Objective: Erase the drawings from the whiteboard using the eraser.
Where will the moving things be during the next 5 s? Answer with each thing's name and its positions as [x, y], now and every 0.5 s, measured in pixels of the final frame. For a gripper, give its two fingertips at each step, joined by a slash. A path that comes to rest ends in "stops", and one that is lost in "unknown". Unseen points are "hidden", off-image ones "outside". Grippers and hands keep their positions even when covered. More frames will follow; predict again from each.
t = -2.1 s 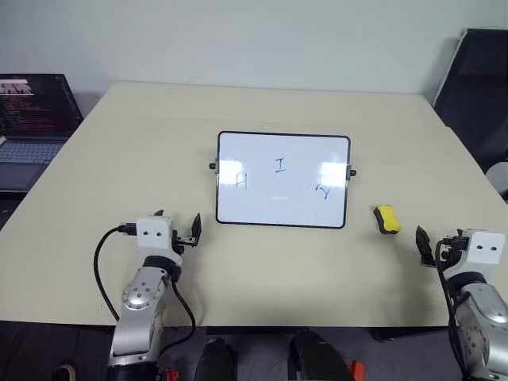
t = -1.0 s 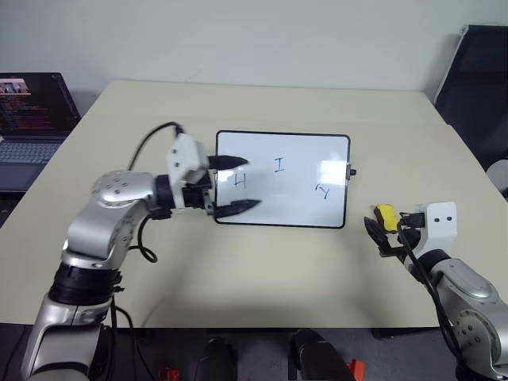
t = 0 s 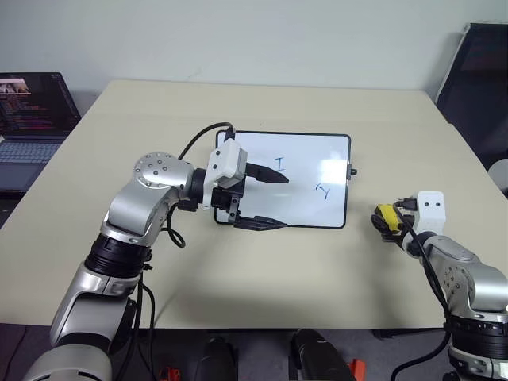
yellow and black eraser: [387, 219] [386, 215] [380, 211] [358, 208] [335, 205] [333, 196] [329, 200] [324, 195] [314, 198] [317, 188] [308, 185]
left gripper: [289, 181]/[288, 225] [272, 194]/[275, 234] [256, 205]/[262, 242] [256, 202]/[264, 239] [256, 199]/[265, 236] [258, 198]/[267, 235] [260, 200]/[269, 237] [257, 198]/[267, 233] [229, 188]/[248, 217] [213, 192]/[238, 215] [214, 189]/[239, 213]
right gripper: [372, 215]/[396, 212] [371, 208]/[392, 209] [365, 203]/[385, 205] [343, 204]/[363, 202] [322, 204]/[340, 199] [321, 196]/[338, 189] [317, 200]/[334, 194] [311, 194]/[329, 189] [296, 194]/[317, 191] [299, 182]/[320, 181] [290, 180]/[311, 177]

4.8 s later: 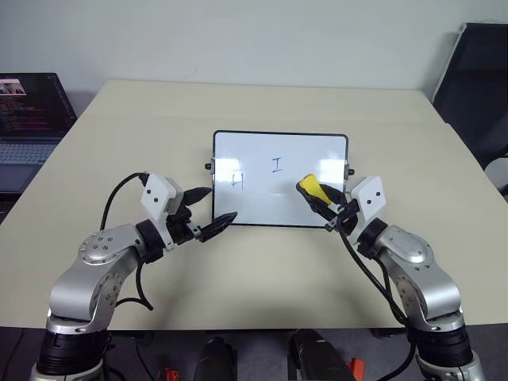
yellow and black eraser: [314, 191] [300, 176] [290, 170] [291, 164] [291, 179] [291, 203] [288, 213] [285, 218] [255, 179] [250, 185] [246, 193]
left gripper: [212, 189]/[237, 213] [217, 188]/[242, 214] [220, 192]/[243, 217] [220, 180]/[242, 206] [217, 175]/[239, 202] [198, 197]/[220, 221] [190, 209]/[212, 232] [192, 210]/[215, 234] [199, 206]/[221, 231] [193, 213]/[214, 237] [191, 214]/[211, 239]
right gripper: [296, 185]/[317, 183] [282, 174]/[302, 168] [275, 170]/[294, 163] [278, 166]/[295, 158] [278, 183]/[293, 173] [273, 205]/[291, 195] [269, 215]/[287, 204] [266, 223]/[283, 210] [242, 184]/[258, 173] [241, 190]/[250, 178] [238, 199]/[245, 186]

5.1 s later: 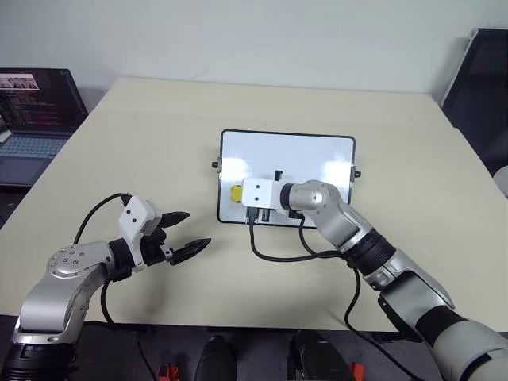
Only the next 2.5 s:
yellow and black eraser: [245, 194] [255, 181] [279, 199] [321, 190] [377, 213] [398, 224]
left gripper: [190, 214]/[211, 239] [194, 211]/[215, 236] [205, 201]/[226, 227] [226, 185]/[245, 216] [279, 190]/[285, 229] [305, 204]/[303, 248]
right gripper: [237, 201]/[244, 187] [246, 187]/[254, 174] [267, 204]/[277, 192] [302, 190]/[321, 182] [361, 206]/[383, 208] [385, 216]/[405, 217]

